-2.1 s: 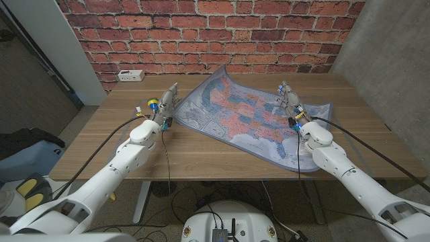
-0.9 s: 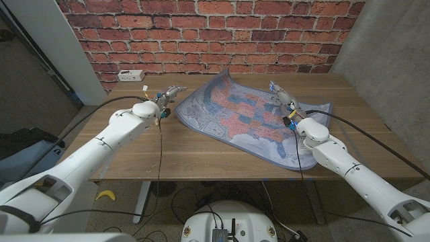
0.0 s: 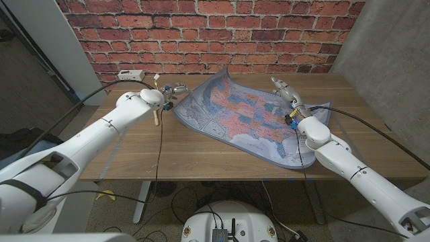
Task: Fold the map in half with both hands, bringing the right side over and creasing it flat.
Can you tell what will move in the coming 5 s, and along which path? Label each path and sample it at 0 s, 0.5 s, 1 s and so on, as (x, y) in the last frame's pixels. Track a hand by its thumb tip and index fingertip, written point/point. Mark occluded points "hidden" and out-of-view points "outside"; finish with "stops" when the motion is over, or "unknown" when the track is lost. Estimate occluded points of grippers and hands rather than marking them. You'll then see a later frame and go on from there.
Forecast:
right robot hand: (275, 85)/(272, 78) (277, 84)/(274, 78) (284, 85)/(291, 82) (296, 90)/(307, 87) (307, 94)/(321, 92) (316, 97)/(329, 100) (316, 100)/(328, 104) (314, 104)/(326, 108) (314, 106)/(324, 111) (314, 110)/(324, 115) (315, 112)/(324, 116)

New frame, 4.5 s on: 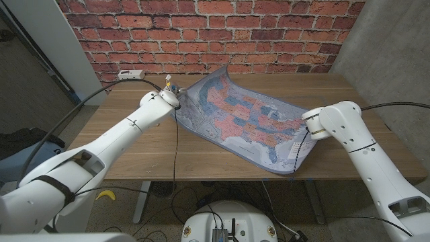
paper map of the United States: (245, 122) (245, 122) (245, 122) (248, 122) (248, 121) (247, 119) (246, 116) (244, 114) (241, 112) (239, 110) (237, 108)
left robot hand: (183, 91)/(187, 95) (183, 91)/(187, 95) (183, 91)/(187, 95) (183, 91)/(187, 95) (187, 94)/(190, 98) (191, 96)/(192, 100) (192, 97)/(193, 101) (192, 98)/(193, 102) (192, 99)/(193, 102) stops
right robot hand: (314, 110)/(324, 115) (314, 112)/(324, 116) (316, 112)/(325, 117) (313, 110)/(321, 113) (311, 105)/(318, 107) (306, 100)/(311, 100) (297, 93)/(302, 92) (287, 87)/(293, 87) (279, 82)/(285, 83) (272, 77)/(278, 78) (265, 73)/(270, 75)

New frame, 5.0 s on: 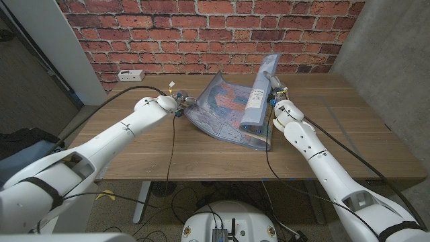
paper map of the United States: (237, 108) (234, 106) (232, 107) (230, 108) (228, 109) (227, 111) (226, 112) (226, 112) (226, 114) stops
left robot hand: (194, 101)/(196, 104) (196, 102)/(198, 104) (196, 102)/(198, 104) (196, 102)/(199, 105) (196, 102)/(199, 105) (196, 102)/(199, 105) (196, 102)/(199, 105) (195, 102)/(199, 105) (194, 102)/(198, 103) (188, 100)/(194, 98) (184, 92)/(191, 87)
right robot hand: (265, 73)/(270, 75) (258, 71)/(263, 74) (254, 72)/(257, 76) (249, 74)/(252, 78) (245, 76)/(246, 80) (243, 77)/(239, 83) (240, 77)/(232, 85) (240, 74)/(228, 85) (241, 75)/(228, 85) (236, 81)/(227, 88) (235, 84)/(227, 89)

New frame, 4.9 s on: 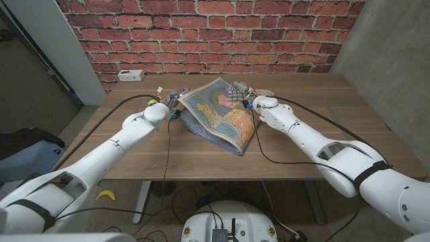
left robot hand: (184, 95)/(190, 90) (185, 83)/(193, 75) (188, 83)/(195, 77) (195, 91)/(200, 85) (201, 99)/(205, 93) (202, 104)/(206, 98) (204, 110)/(207, 103) (204, 113)/(207, 105) stops
right robot hand: (234, 83)/(227, 89) (235, 87)/(228, 91) (233, 87)/(227, 91) (230, 86)/(226, 90) (228, 85)/(224, 90) (228, 84)/(225, 88) (229, 82)/(225, 85) (235, 80)/(232, 80) (249, 79)/(247, 75) (252, 86)/(251, 83) (251, 93)/(252, 90)

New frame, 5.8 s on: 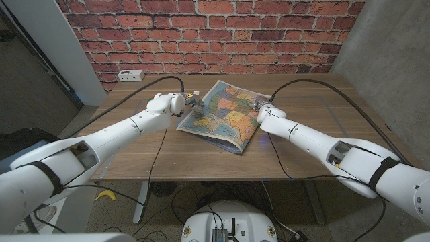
right robot hand: (249, 104)/(253, 101) (247, 102)/(252, 99) (245, 101)/(252, 95) (244, 98)/(251, 91) (246, 107)/(250, 100) (247, 119)/(250, 112) (247, 120)/(250, 112) (247, 121)/(249, 112) (248, 109)/(251, 101) (248, 110)/(251, 102) (248, 120)/(249, 110)

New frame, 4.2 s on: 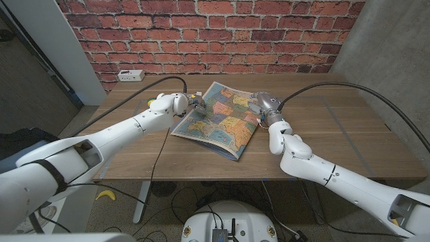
left robot hand: (205, 113)/(206, 106) (206, 113)/(207, 106) (206, 114)/(208, 106) (206, 114)/(208, 106) (206, 115)/(207, 107) (205, 115)/(207, 108) (205, 115)/(206, 108) (205, 115)/(206, 108) (205, 114)/(206, 106) (204, 107)/(206, 97) (202, 95)/(207, 81)
right robot hand: (249, 104)/(252, 96) (248, 114)/(250, 105) (248, 124)/(248, 115) (246, 135)/(246, 127) (245, 141)/(246, 133) (245, 139)/(247, 132) (245, 135)/(248, 128) (248, 123)/(252, 117) (254, 111)/(258, 105) (264, 100)/(266, 92) (267, 94)/(269, 87)

